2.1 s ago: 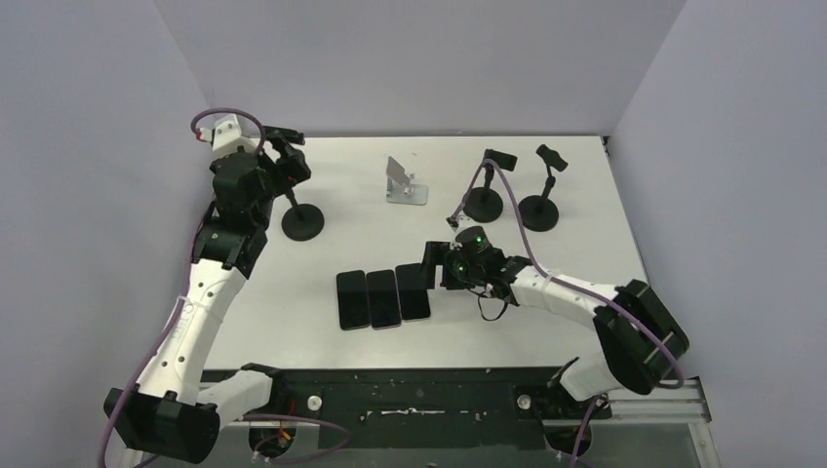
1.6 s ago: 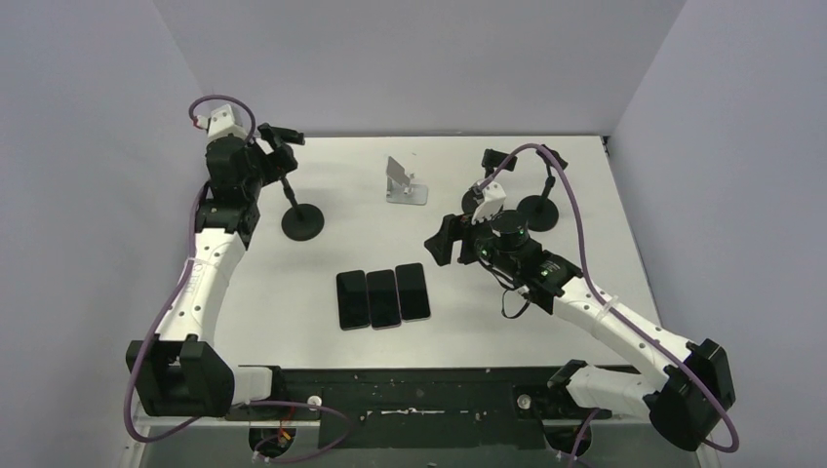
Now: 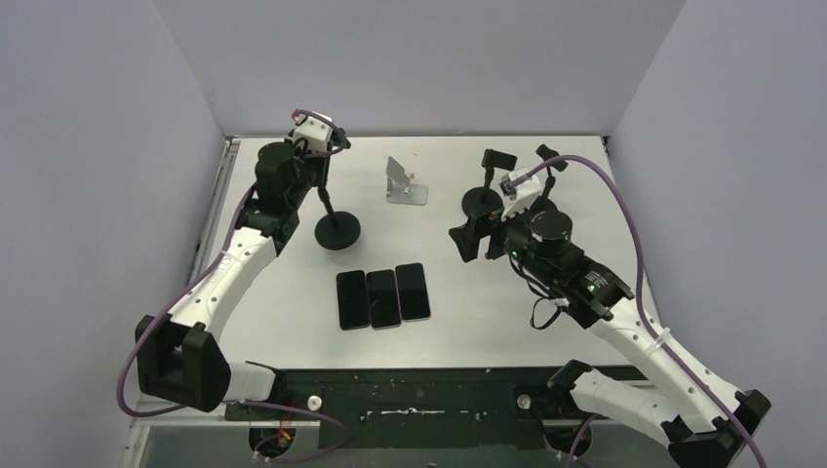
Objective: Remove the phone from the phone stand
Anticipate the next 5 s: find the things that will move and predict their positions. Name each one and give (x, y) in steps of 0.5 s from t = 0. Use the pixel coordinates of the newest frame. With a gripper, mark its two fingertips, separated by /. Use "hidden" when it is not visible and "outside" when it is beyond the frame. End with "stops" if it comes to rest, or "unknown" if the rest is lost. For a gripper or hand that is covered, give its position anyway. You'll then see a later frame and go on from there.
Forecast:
black phone: (327, 133) (386, 127) (473, 180) (486, 213) (496, 243) (499, 246) (502, 249) (504, 252) (502, 252) (503, 249) (506, 244)
black round-base phone stand: (331, 203) (385, 193) (455, 231) (462, 254) (468, 274) stops
robot's left gripper: (316, 147)/(325, 150) (377, 139)/(383, 146) (464, 184)/(464, 193) (483, 217)/(481, 227) (487, 241)/(485, 250) (482, 215)/(479, 258) (459, 209)/(464, 255) (428, 227)/(442, 269) (421, 245)/(433, 287) (427, 254)/(437, 297) (431, 260)/(441, 303)
robot's right gripper: (451, 230)/(483, 215) (471, 235)/(503, 214) (485, 257)/(512, 221) (491, 265)/(517, 225) (486, 265)/(511, 226) (485, 265)/(511, 226) (485, 234)/(520, 205) (479, 243)/(516, 217) (471, 250)/(504, 221) (477, 250)/(511, 222) (476, 237)/(511, 212)

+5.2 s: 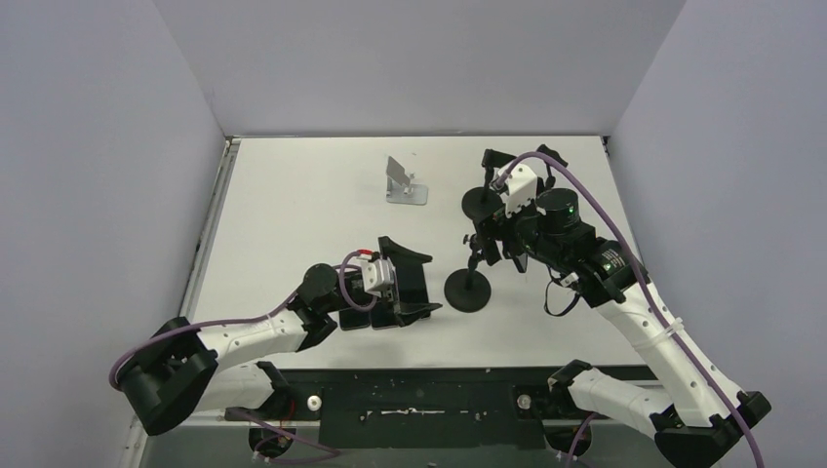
black phone: (508, 242) (508, 242) (508, 242) (503, 237) (481, 215) (478, 215) (474, 216) (473, 216) (473, 217) (483, 219) (495, 220)
black round-base phone stand: (473, 270) (473, 270) (473, 270) (468, 265) (448, 247) (447, 246) (446, 246) (446, 246) (446, 245) (452, 243) (467, 242)
robot's left gripper: (434, 260)/(443, 302) (474, 223)/(487, 264) (490, 224)/(497, 253) (488, 226)/(491, 240) (467, 206)/(467, 218) (466, 208)/(465, 220) (462, 208)/(460, 220) (462, 208)/(460, 220) (462, 208)/(460, 220) (462, 178)/(462, 219) (428, 187)/(442, 226)
robot's right gripper: (475, 237)/(509, 213) (474, 239)/(508, 215) (472, 240)/(507, 216) (478, 232)/(514, 206) (472, 231)/(506, 201) (469, 212)/(503, 188) (456, 214)/(484, 188) (449, 213)/(473, 188) (449, 210)/(470, 189) (461, 211)/(486, 193) (470, 211)/(499, 198)

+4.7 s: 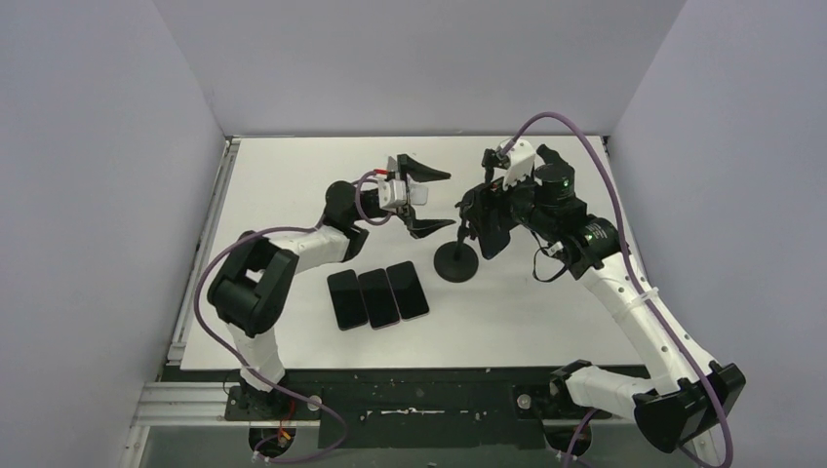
robot's left gripper: (452, 176)/(457, 218) (425, 200)/(445, 239) (398, 204)/(428, 218) (435, 207)/(457, 217) (466, 214)/(481, 226) (482, 218)/(490, 225) (487, 222)/(490, 225) stops
robot's right gripper: (466, 211)/(493, 195) (476, 208)/(507, 199) (479, 204)/(513, 201) (481, 203)/(515, 203) (480, 204)/(514, 204) stops

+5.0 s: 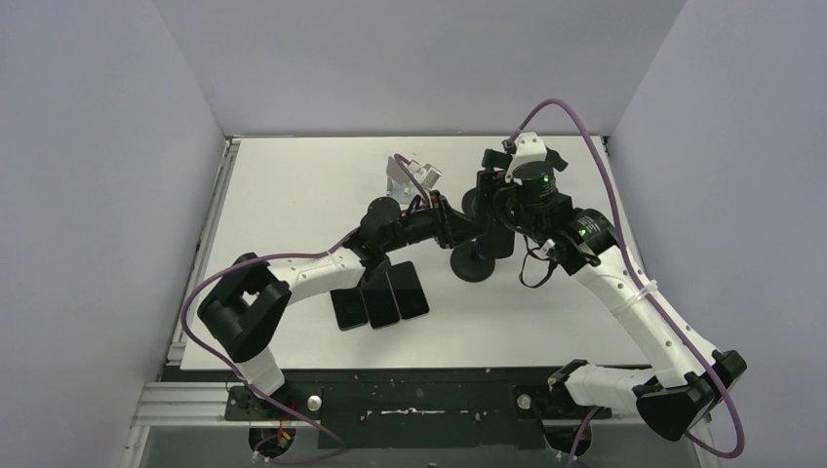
robot's left gripper: (485, 225)/(488, 227) (486, 226)/(488, 228) (480, 225)/(487, 231) (462, 210)/(469, 222) (475, 217)/(482, 228) (478, 220)/(482, 226) (478, 221)/(480, 224) (473, 220)/(474, 223) stops

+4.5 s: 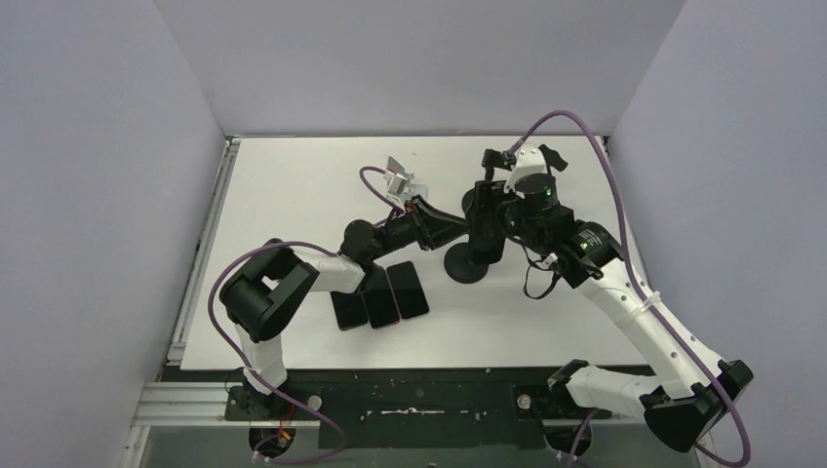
black phone: (486, 224) (487, 225) (487, 225) (488, 227) (488, 230) (488, 231) (487, 233) (487, 234) (487, 236) (478, 243) (466, 251)
robot's left gripper: (471, 223)/(471, 224) (472, 225)/(472, 227) (474, 227)/(474, 229) (475, 229)/(474, 231) (476, 232)/(475, 234) (476, 233)/(475, 235) (477, 235)/(476, 238) (477, 237)/(476, 240) (477, 238)/(476, 240) (477, 238)/(475, 241) (471, 242)/(470, 243)
robot's right gripper: (468, 214)/(500, 209) (468, 217)/(499, 210) (469, 218)/(500, 210) (469, 220)/(500, 212) (469, 223)/(500, 214) (469, 224)/(499, 214) (467, 226)/(496, 216) stops

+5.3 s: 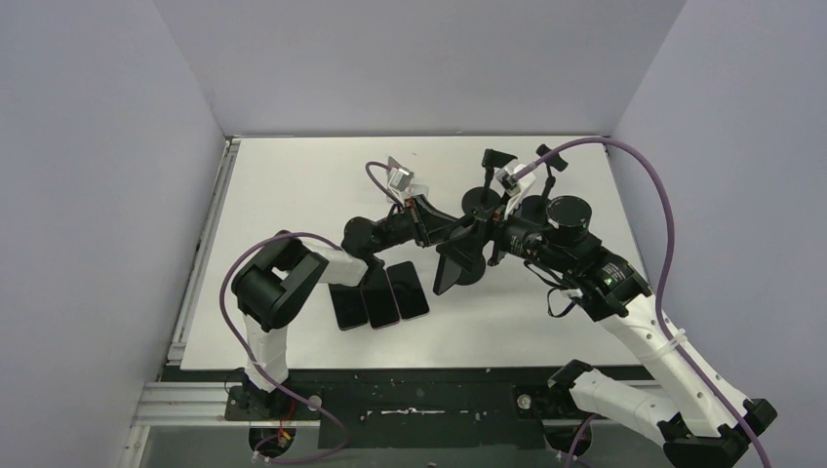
black phone: (457, 257) (452, 249) (446, 241) (436, 215) (422, 216) (413, 226) (410, 230) (408, 235) (406, 237) (403, 240) (401, 253)
robot's left gripper: (470, 227)/(470, 227) (468, 235)/(468, 237) (431, 211)/(434, 216) (344, 195)/(375, 193) (358, 214)/(385, 236) (362, 220)/(388, 236) (389, 225)/(405, 245) (405, 234)/(412, 244) (410, 235)/(415, 241) (411, 237)/(412, 238) (406, 254)/(408, 255)
robot's right gripper: (440, 245)/(459, 227) (436, 243)/(452, 225) (437, 232)/(453, 213) (426, 195)/(449, 184) (411, 197)/(436, 187) (389, 217)/(415, 204) (388, 220)/(415, 207) (385, 222)/(413, 208) (389, 225)/(417, 212) (385, 224)/(413, 212) (387, 231)/(419, 208)

